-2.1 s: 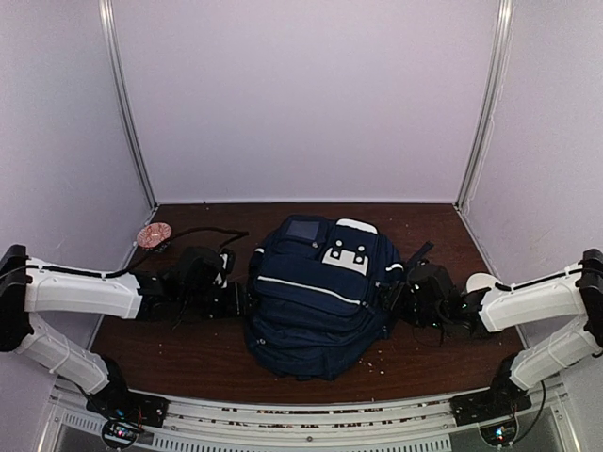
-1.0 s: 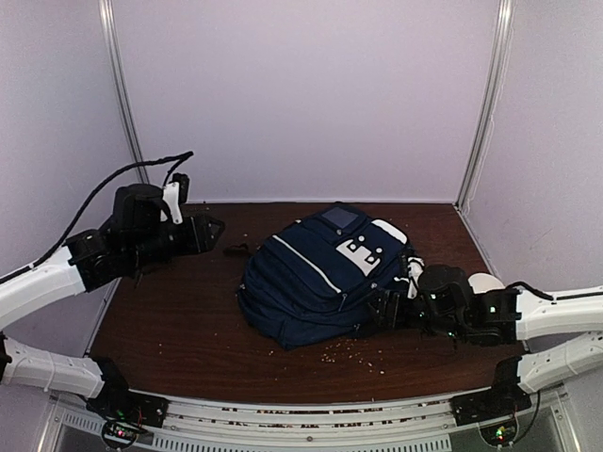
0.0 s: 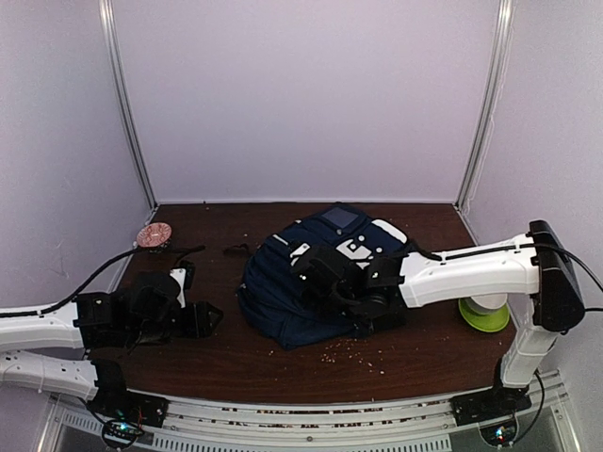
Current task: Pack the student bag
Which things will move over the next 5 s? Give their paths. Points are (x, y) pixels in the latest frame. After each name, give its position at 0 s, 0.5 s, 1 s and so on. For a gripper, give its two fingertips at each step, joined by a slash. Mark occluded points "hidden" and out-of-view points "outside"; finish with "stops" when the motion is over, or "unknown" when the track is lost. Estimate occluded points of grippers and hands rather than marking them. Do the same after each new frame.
navy blue backpack: (325, 276) (327, 273) (321, 268) stops
robot's left gripper: (196, 314)/(228, 314) (199, 310)/(231, 308) (203, 305)/(234, 302) (187, 304)/(218, 302) (202, 294)/(231, 295) (237, 308)/(267, 314) (225, 309)/(255, 311) (222, 311)/(252, 314) (222, 311)/(252, 316) (237, 308)/(268, 313) (257, 298)/(289, 290)
robot's right gripper: (315, 281)/(317, 280) (332, 240)/(333, 239) (300, 240)/(302, 240) (337, 227)/(361, 227) (362, 303)/(383, 299) (329, 312)/(349, 302) (297, 307)/(314, 295) (292, 296)/(307, 286) (301, 282)/(301, 282) (328, 276)/(345, 271) (346, 306)/(363, 304)

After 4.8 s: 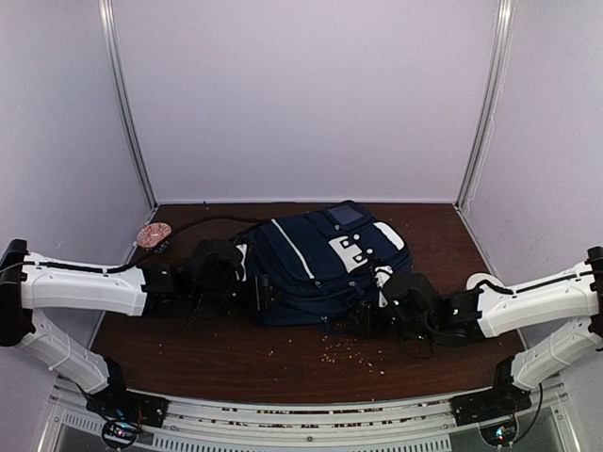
robot's left gripper: (257, 296)/(290, 292) (252, 295)/(280, 281) (259, 291)/(285, 276) (271, 288)/(280, 283) (278, 269)/(279, 268) (280, 267)/(281, 266) (282, 264)/(283, 263) stops
robot's right gripper: (347, 312)/(364, 309) (349, 312)/(365, 311) (350, 316)/(366, 315) (347, 324)/(363, 322) (342, 327)/(359, 325) (326, 328)/(345, 326) (314, 317)/(332, 317) (304, 318)/(319, 316) (327, 328)/(342, 326) (323, 312)/(338, 312) (314, 311)/(327, 309)

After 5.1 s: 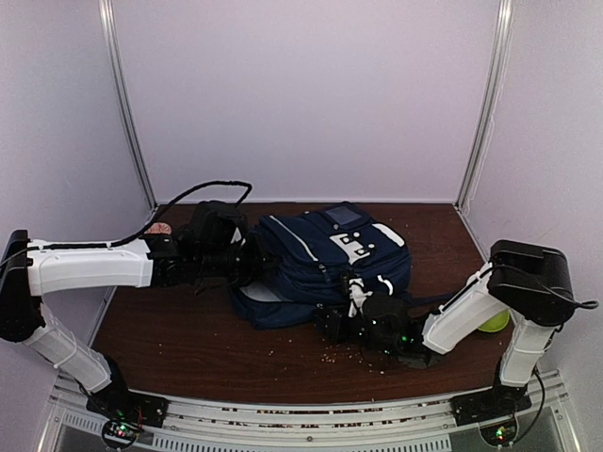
robot's left gripper: (279, 262)/(281, 260) (279, 261)/(281, 260) (279, 261)/(281, 260) (279, 261)/(281, 260) (279, 261)/(281, 260) (279, 261)/(281, 260) (279, 261)/(281, 260) (281, 265)/(283, 263) (284, 270)/(286, 268) (276, 270)/(299, 246) (211, 230)/(235, 212)
robot's right gripper: (314, 312)/(325, 311) (316, 314)/(319, 314) (317, 321)/(323, 319) (319, 322)/(329, 320) (314, 313)/(320, 312) (318, 315)/(323, 314) (317, 320)/(317, 319) (291, 325)/(292, 324) (269, 320)/(270, 319) (248, 333)/(262, 324) (293, 310)/(310, 300)

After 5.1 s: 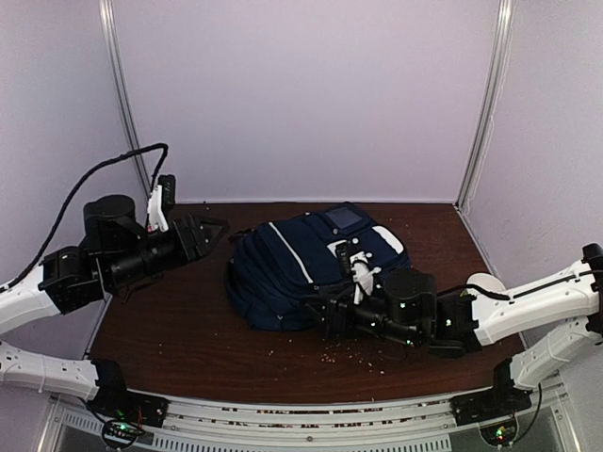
robot's left gripper: (209, 237)/(236, 225) (244, 316)/(280, 337) (258, 324)/(290, 339) (266, 322)/(292, 331) (269, 324)/(285, 329) (276, 328)/(279, 329) (279, 330)/(280, 331) (275, 331)/(276, 332) (267, 330)/(269, 331) stops
robot's right gripper: (301, 302)/(318, 292) (333, 303)/(351, 296) (343, 296)/(361, 290) (346, 294)/(363, 289) (348, 295)/(366, 289) (349, 295)/(366, 289) (345, 304)/(364, 296) (313, 317)/(331, 310) (281, 303)/(298, 297) (273, 306)/(287, 302) (283, 304)/(283, 304)

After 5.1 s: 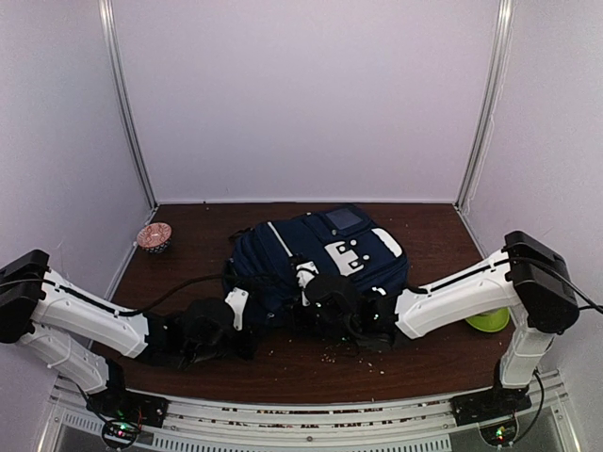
robot's left gripper: (265, 328)/(266, 328) (269, 322)/(271, 323) (265, 323)/(267, 324) (265, 325)/(267, 325) (256, 323)/(258, 324) (241, 320)/(242, 320) (243, 322)/(245, 322) (248, 325)/(249, 326) (222, 318)/(250, 328) (198, 266)/(232, 266) (249, 234)/(276, 229)
robot's right gripper: (284, 303)/(284, 303) (302, 307)/(306, 306) (351, 302)/(371, 299) (357, 311)/(371, 309) (388, 296)/(388, 296) (399, 293)/(399, 293) (391, 283)/(412, 284) (335, 292)/(356, 287) (302, 290)/(326, 282) (368, 282)/(395, 290) (379, 288)/(403, 306)

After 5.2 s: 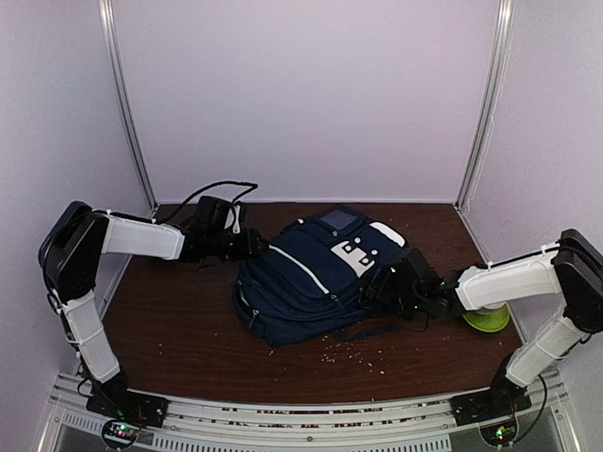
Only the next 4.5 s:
navy blue backpack: (319, 275) (290, 275) (286, 278) (285, 278) (285, 278) (289, 276) stops
robot's left gripper: (253, 252)/(272, 247) (243, 276)/(245, 275) (244, 304)/(268, 304) (224, 302)/(250, 309) (214, 309)/(241, 316) (222, 304)/(248, 317) (263, 296)/(283, 319) (283, 307)/(302, 331) (282, 303)/(303, 329) (287, 312)/(299, 330)
robot's right gripper: (365, 287)/(391, 303) (336, 266)/(363, 275) (322, 231)/(350, 238) (333, 256)/(360, 262) (328, 289)/(336, 295) (361, 262)/(367, 266) (357, 258)/(376, 260) (381, 301)/(399, 300) (376, 318)/(395, 314) (362, 322)/(382, 317)

